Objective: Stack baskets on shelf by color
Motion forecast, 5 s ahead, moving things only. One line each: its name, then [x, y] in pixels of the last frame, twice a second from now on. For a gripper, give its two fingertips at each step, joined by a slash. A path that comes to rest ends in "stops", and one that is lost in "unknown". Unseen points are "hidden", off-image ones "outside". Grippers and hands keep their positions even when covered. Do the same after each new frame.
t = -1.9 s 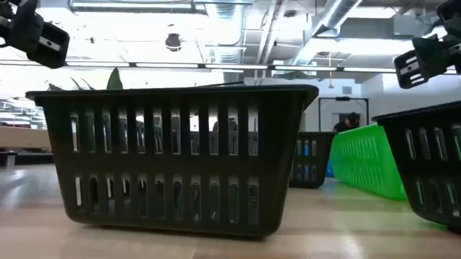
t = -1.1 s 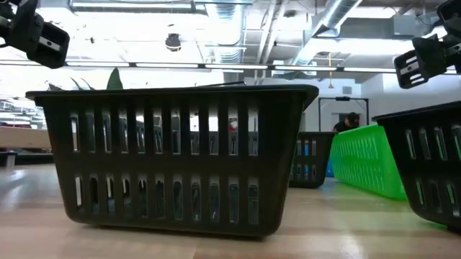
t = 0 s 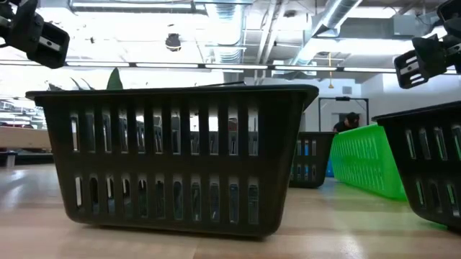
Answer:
blue plastic basket: [341, 158] [341, 158] [341, 158] [341, 158] [341, 158] [341, 158] [341, 158] [341, 158] [339, 151] [333, 133] [315, 112]
robot's left gripper: [32, 1]/outside [37, 1]/outside [49, 11]/outside [77, 25]/[56, 4] [99, 23]/[92, 6] [104, 10]/outside outside outside stops
robot's right gripper: [448, 27]/[412, 46] [448, 27]/[412, 46] [448, 22]/[411, 39] outside/[411, 17] outside/[386, 11] [367, 31]/[365, 41] [347, 72]/[345, 77] [341, 127]/[330, 121] [353, 150]/[337, 143] [345, 151]/[341, 150] [319, 86]/[318, 86]

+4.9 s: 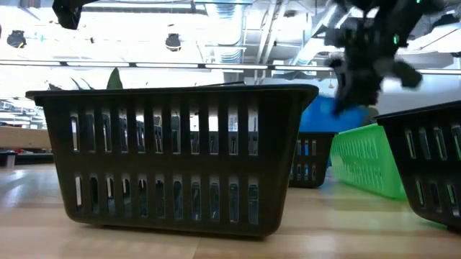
blue plastic basket: [328, 118] [263, 90] [198, 61] [177, 68] [186, 99] [194, 129] [194, 130] [189, 132] stops
robot's right gripper: [329, 109]/[329, 109] [272, 31]/[271, 30] [210, 60]/[208, 59] [198, 81]/[196, 79] [211, 107]/[209, 106] [221, 123]/[219, 122] [223, 124]/[217, 121] [215, 112]/[203, 104] [234, 113]/[220, 104] [230, 116]/[222, 110] [217, 105]/[210, 99]

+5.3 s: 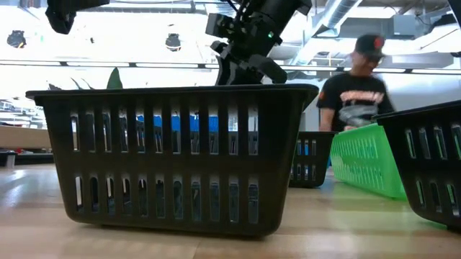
robot's left gripper: [107, 3]/outside [105, 20]/[105, 5] stops
robot's right gripper: [217, 103]/[212, 97] [182, 67]/[181, 64] [168, 90]/[168, 88] [184, 112]/[183, 110] [187, 97]/[188, 92] [198, 109]/[201, 105] [194, 107]/[197, 104] [195, 108]/[197, 105] [200, 112]/[202, 109] [192, 101]/[195, 98] [245, 53]/[247, 50]

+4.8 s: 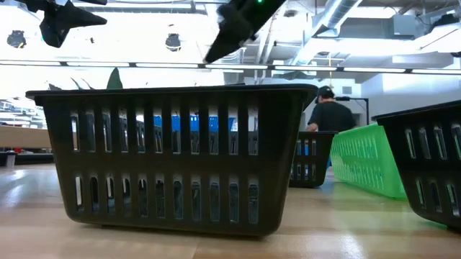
blue plastic basket: [316, 153] [316, 153] [316, 153] [315, 153] [309, 137] [293, 59] [273, 7] [233, 3] [185, 17] [180, 55] [194, 80]
robot's left gripper: [105, 21]/[104, 5] [105, 22]/[104, 7] [105, 24]/[105, 9] [105, 24]/[106, 9] [105, 24]/[106, 9] [105, 24]/[106, 10] [106, 22]/[107, 8] outside [103, 2]/outside [101, 8]/outside [99, 15]/[97, 3]
robot's right gripper: [207, 60]/[210, 59] [296, 89]/[296, 85] [309, 137]/[309, 131] [308, 156]/[307, 150] [303, 139]/[303, 139] [292, 54]/[293, 54] outside outside [167, 2]/[169, 2] [176, 60]/[178, 61] [189, 82]/[191, 83]

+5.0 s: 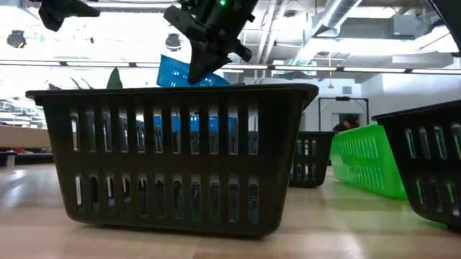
blue plastic basket: [194, 80] [190, 92] [187, 96] [188, 97] [194, 124] stops
blue plastic basket: hidden hidden hidden hidden hidden hidden hidden hidden hidden [313, 100] [229, 38]
robot's left gripper: [99, 15]/[97, 3] [99, 16]/[97, 3] [98, 17]/[97, 5] [98, 17]/[97, 5] [97, 18]/[94, 5] [97, 17]/[94, 5] [96, 21]/[94, 10] stops
robot's right gripper: [189, 82]/[191, 83] [187, 85]/[192, 86] [183, 84]/[193, 87] [181, 76]/[189, 77] [180, 86]/[186, 87] [230, 70]/[235, 71] [331, 123]/[344, 112] [356, 152]/[376, 144] [359, 160]/[362, 159] [315, 101]/[316, 100] [208, 18]/[208, 18]

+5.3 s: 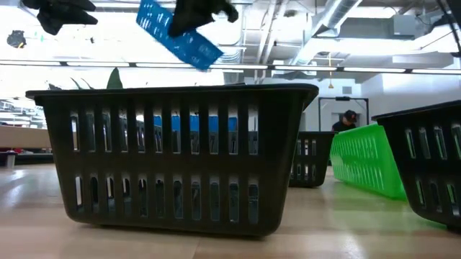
blue plastic basket: [179, 34] [185, 54] [191, 74] [194, 87] [196, 91] [195, 101] [194, 111] [194, 119] stops
black plastic basket: [292, 160] [292, 160] [292, 160] [292, 160] [292, 160] [292, 160] [292, 160] [292, 160] [293, 159] [295, 159] [300, 145]
robot's left gripper: [96, 23]/[94, 12] [94, 27]/[92, 17] stops
robot's right gripper: [173, 38]/[174, 38] [183, 77]/[184, 77] [189, 87]/[190, 87] [192, 90]/[193, 91] [192, 93]/[195, 93] [192, 94]/[197, 95] [193, 75]/[199, 77] [265, 90]/[268, 90] [303, 132]/[302, 132] [302, 157]/[302, 154] [306, 136]/[306, 136]

